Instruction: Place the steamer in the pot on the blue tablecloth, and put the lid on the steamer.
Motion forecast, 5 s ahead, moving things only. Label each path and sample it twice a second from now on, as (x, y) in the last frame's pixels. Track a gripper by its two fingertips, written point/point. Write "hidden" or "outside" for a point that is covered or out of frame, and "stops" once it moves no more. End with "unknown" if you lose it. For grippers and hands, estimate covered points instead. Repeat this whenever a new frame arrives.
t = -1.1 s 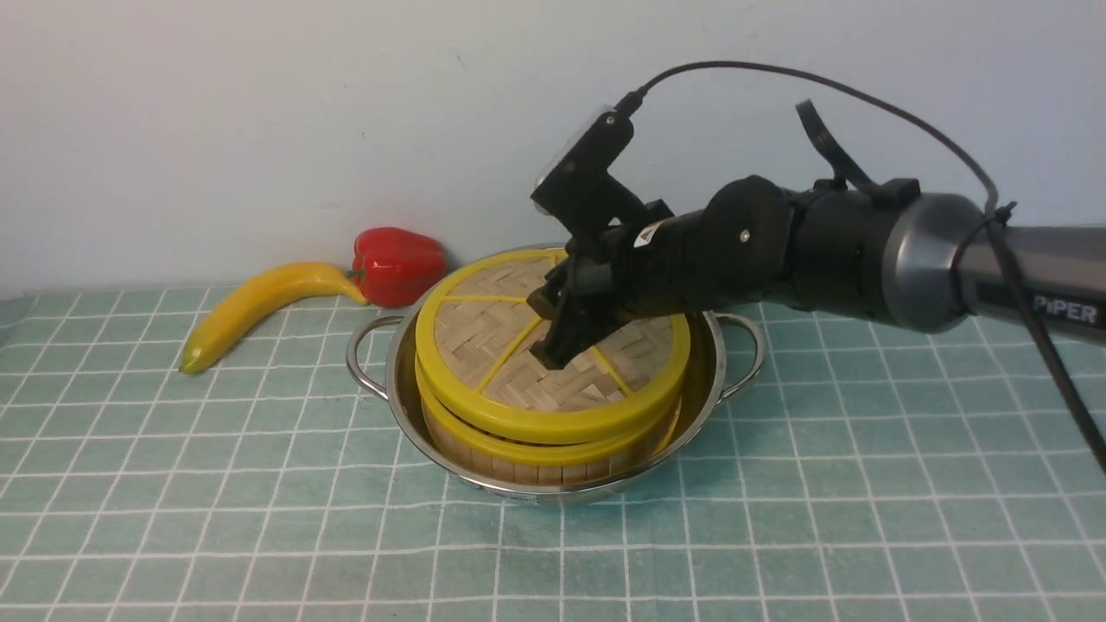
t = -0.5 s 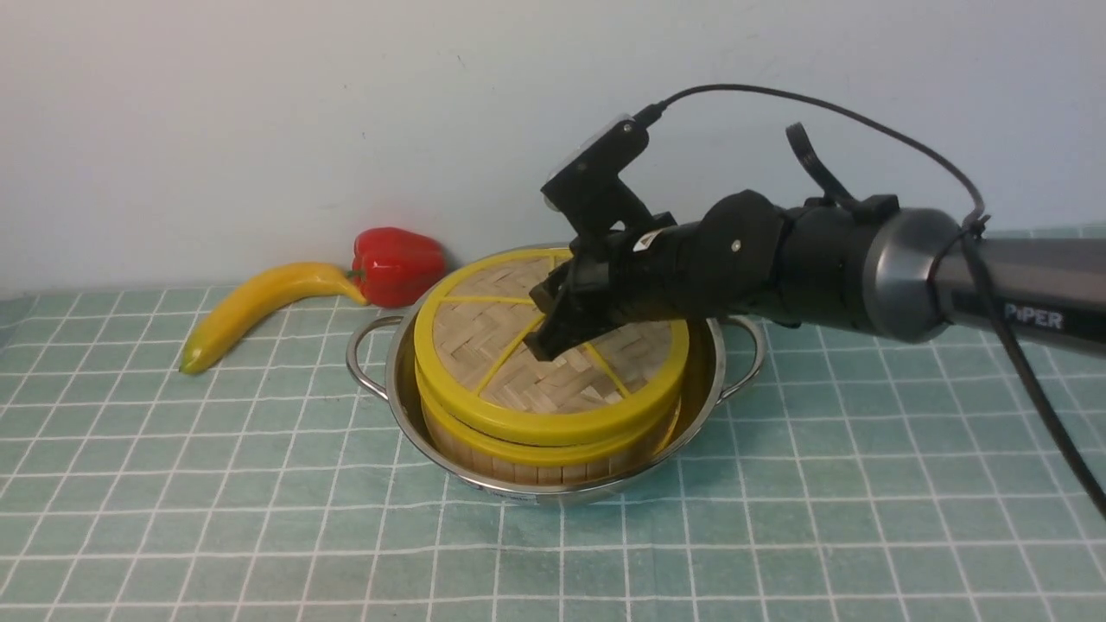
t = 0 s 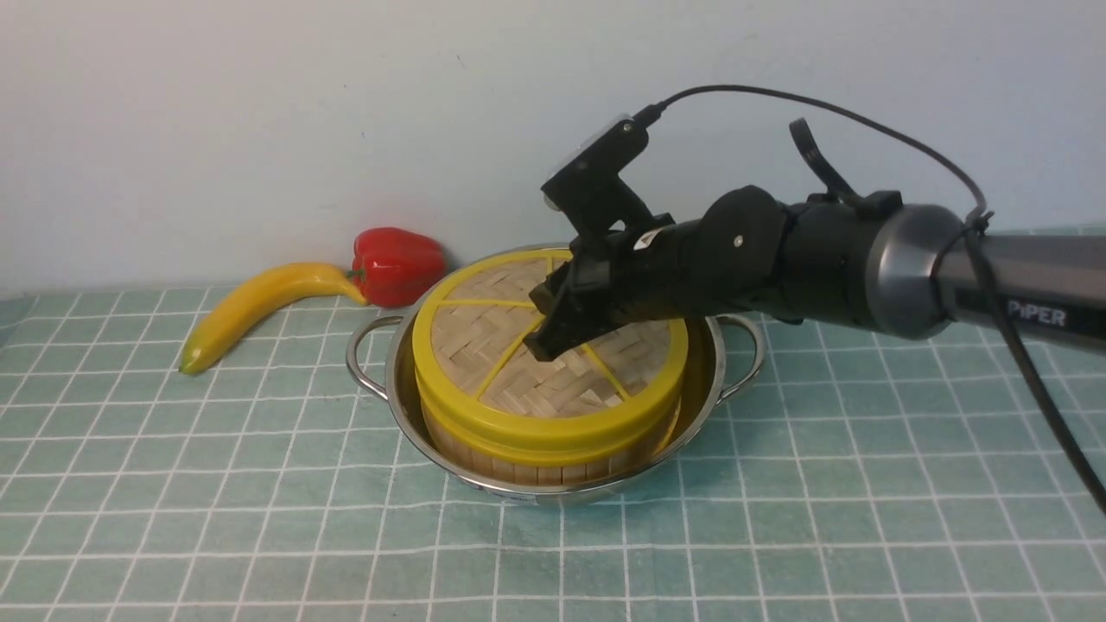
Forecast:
robot's right gripper: (538, 304)/(551, 293) (538, 309)/(551, 298) (536, 313)/(549, 301) (520, 312)/(532, 299) (527, 308)/(539, 295) (537, 314)/(549, 302) (537, 321)/(549, 308) (520, 322)/(559, 283) (556, 48)/(556, 48) (633, 70)/(635, 68) outside

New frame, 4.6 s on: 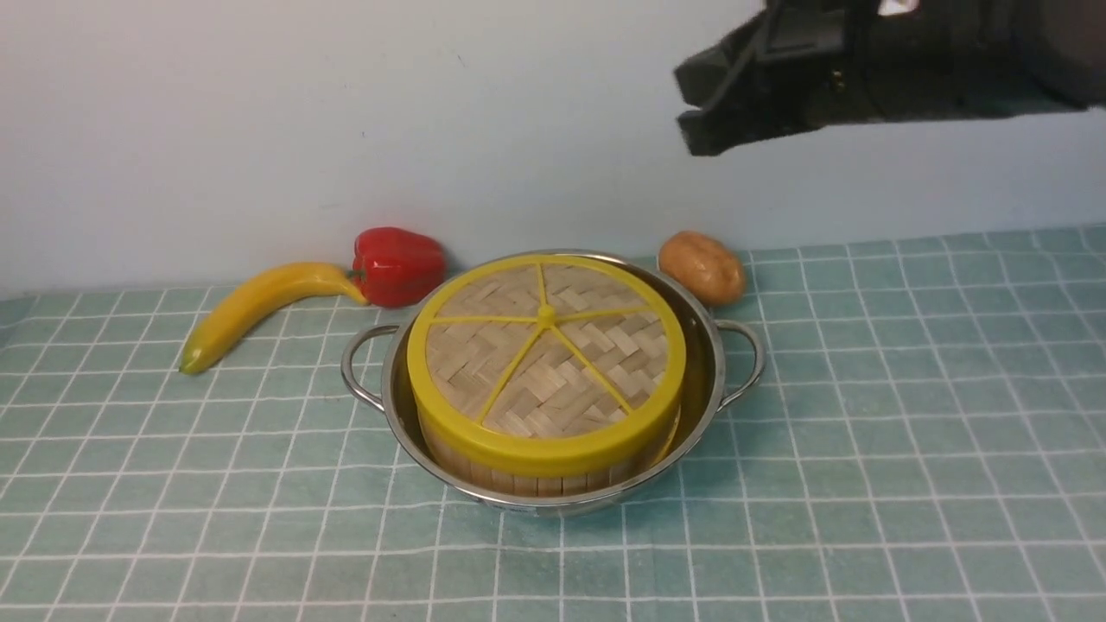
robot's right gripper: (698, 76)/(700, 75) outside outside outside outside outside stops

